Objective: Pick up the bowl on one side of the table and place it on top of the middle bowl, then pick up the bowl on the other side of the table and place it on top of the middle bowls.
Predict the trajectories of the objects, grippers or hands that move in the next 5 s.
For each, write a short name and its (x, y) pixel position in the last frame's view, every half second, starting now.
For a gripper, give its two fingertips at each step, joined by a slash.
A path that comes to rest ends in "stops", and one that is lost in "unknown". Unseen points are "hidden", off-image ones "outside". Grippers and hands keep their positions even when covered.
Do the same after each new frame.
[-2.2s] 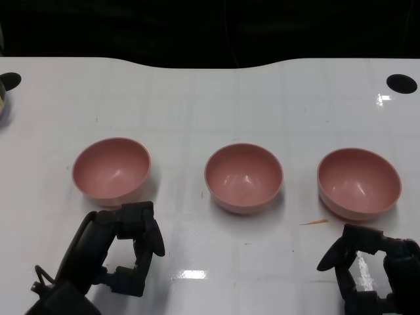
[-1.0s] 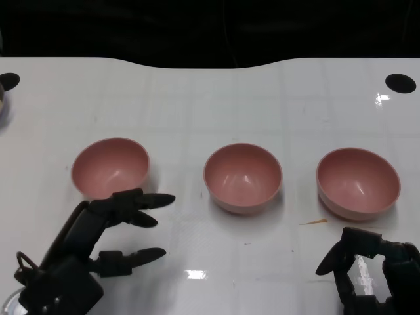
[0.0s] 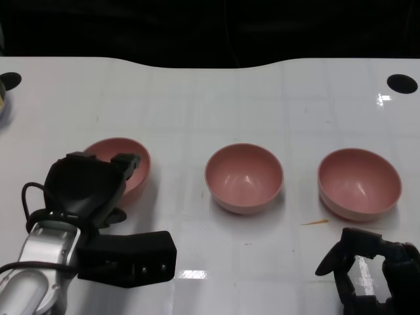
pink bowl: (112, 172) (117, 168) (130, 156) (167, 135) (217, 131) (243, 150) (245, 171) (246, 176) stops
left gripper: (127, 216)/(138, 166) (131, 213)/(141, 178) (141, 201)/(150, 176) (175, 181)/(183, 155) (221, 177)/(230, 146) (235, 191)/(255, 161) (232, 205)/(264, 161) (238, 212)/(272, 136) (211, 227)/(236, 136) (186, 229)/(197, 155) (168, 234)/(176, 196)
right gripper: (338, 266)/(316, 274) (336, 267)/(314, 275) (335, 268)/(313, 276) (334, 268)/(312, 277) (333, 268)/(311, 277) (332, 268)/(309, 277) (330, 269)/(307, 277) (328, 270)/(305, 278) (328, 268)/(305, 275) (327, 266)/(304, 273) (328, 254)/(306, 249)

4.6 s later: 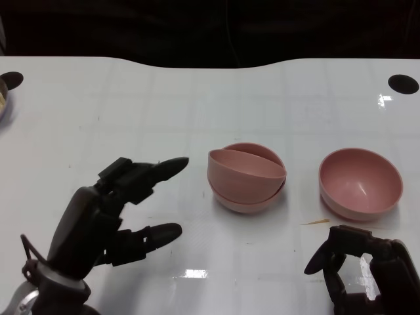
pink bowl: (246, 176) (246, 176) (246, 176) (246, 176) (246, 176) (246, 176) (246, 176) (246, 176) (246, 175) (245, 170) (243, 167)
pink bowl: (359, 184) (359, 184) (359, 184) (359, 184) (359, 184) (354, 180) (330, 148) (291, 120) (260, 140) (255, 153) (249, 162)
left gripper: (182, 229)/(189, 159) (165, 235)/(172, 206) (148, 241)/(156, 252) (145, 243)/(153, 263) (146, 244)/(154, 264) (147, 244)/(156, 263) (148, 245)/(157, 264) (150, 246)/(159, 265) (152, 246)/(161, 265) (154, 247)/(164, 266) (157, 248)/(166, 267)
right gripper: (327, 266)/(304, 273) (328, 251)/(307, 243) (329, 235)/(309, 213) (335, 234)/(318, 184) (343, 233)/(329, 174) (341, 223)/(332, 187) (314, 191)/(310, 166) (280, 167)/(276, 142) (261, 183)/(252, 155) (257, 192)/(240, 153) (251, 200)/(225, 141)

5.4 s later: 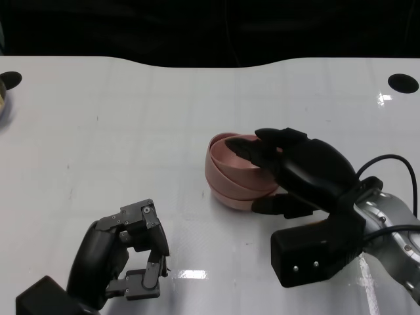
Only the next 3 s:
left gripper: (157, 249)/(167, 267) (157, 249)/(167, 267) (158, 249)/(167, 268) (158, 247)/(167, 266) (155, 247)/(164, 265) (151, 246)/(160, 264) (149, 246)/(158, 264)
right gripper: (251, 206)/(224, 142) (254, 231)/(225, 169) (250, 221)/(227, 153) (275, 245)/(259, 166) (299, 253)/(281, 207) (324, 260)/(303, 249) (339, 265)/(316, 274)

